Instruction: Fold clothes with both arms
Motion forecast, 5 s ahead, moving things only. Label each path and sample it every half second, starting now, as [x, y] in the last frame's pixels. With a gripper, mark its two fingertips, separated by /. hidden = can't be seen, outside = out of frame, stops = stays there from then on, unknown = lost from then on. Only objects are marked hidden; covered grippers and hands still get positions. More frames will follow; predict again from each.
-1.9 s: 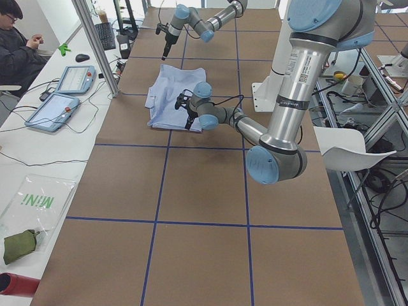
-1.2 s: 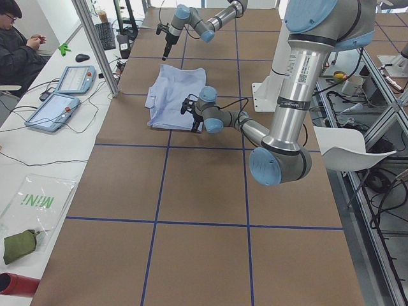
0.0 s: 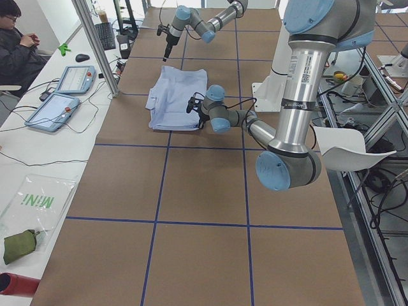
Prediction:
light blue shirt: [177, 99] [173, 103] [169, 106] [166, 107] [163, 108] stops
robot's left gripper: [199, 126]/[200, 126] [178, 134]/[178, 134] [145, 131]/[145, 130] [129, 120]/[129, 120] [132, 126]/[137, 117] [135, 127]/[142, 115] stops
robot's right gripper: [164, 62]/[166, 55] [166, 64]/[167, 57] [168, 64]/[169, 58] [170, 66]/[172, 60] [176, 74]/[179, 68] [184, 79]/[189, 74] [190, 84]/[195, 79] [192, 86]/[196, 81] [191, 86]/[194, 83] [190, 86]/[191, 85] [188, 84]/[188, 84]

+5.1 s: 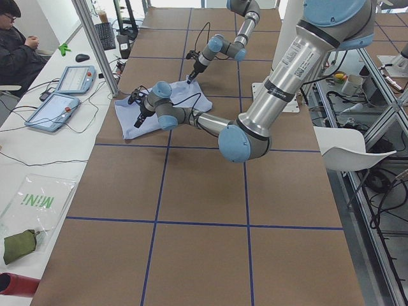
light blue shirt: [163, 109] [162, 108] [162, 108] [163, 107] [163, 107] [163, 107] [164, 107] [172, 103] [185, 98] [195, 94] [193, 95]
robot's left gripper: [136, 126]/[144, 115] [157, 120]/[162, 106] [193, 112]/[196, 97] [209, 117]/[208, 102] [209, 117]/[208, 103] [209, 114]/[208, 103] [209, 108]/[209, 107] [211, 98]/[211, 98] [220, 84]/[220, 84] [228, 74]/[228, 74] [211, 78]/[211, 78]
robot's right gripper: [188, 84]/[188, 84] [189, 82]/[189, 82] [191, 81]/[191, 80] [192, 80]/[192, 80] [192, 80]/[192, 80] [192, 80]/[192, 80] [192, 80]/[192, 80] [197, 76]/[197, 76] [218, 64]/[218, 64] [224, 57]/[224, 57] [208, 63]/[208, 63]

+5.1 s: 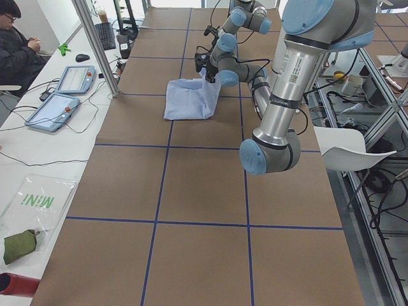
light blue shirt: [193, 96] [188, 97] [184, 98] [181, 99] stops
robot's left gripper: [206, 79]/[206, 79] [184, 90]/[184, 90] [169, 102]/[169, 102] [164, 108]/[164, 108] [165, 109]/[167, 101] [160, 114]/[167, 102] [160, 115]/[166, 103] [161, 115]/[167, 103] [162, 114]/[169, 102] [177, 107]/[184, 93] [173, 110]/[184, 99]
robot's right gripper: [204, 64]/[204, 64] [188, 73]/[188, 73] [178, 81]/[178, 81] [172, 84]/[172, 84] [167, 84]/[170, 79] [176, 92]/[178, 82] [177, 95]/[176, 84] [162, 89]/[162, 80] [157, 84]/[158, 75] [165, 60]/[165, 51] [179, 24]/[176, 16]

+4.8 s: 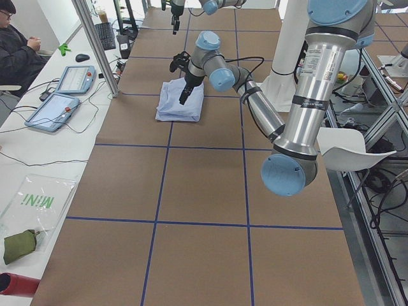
robot's left gripper: [181, 104]/[189, 92] [158, 137]/[172, 126] [160, 184]/[173, 167] [167, 186]/[178, 166] [176, 192]/[185, 172] [176, 204]/[185, 184] [178, 213]/[185, 192] [184, 217]/[190, 194] [185, 217]/[191, 195] [191, 218]/[196, 196] [192, 217]/[197, 195]
robot's right gripper: [174, 35]/[173, 26] [190, 8]/[186, 2] [203, 6]/[200, 0] [204, 7]/[200, 1] [206, 8]/[202, 2] [207, 9]/[203, 3] [207, 10]/[206, 4] [210, 7]/[209, 1] stops

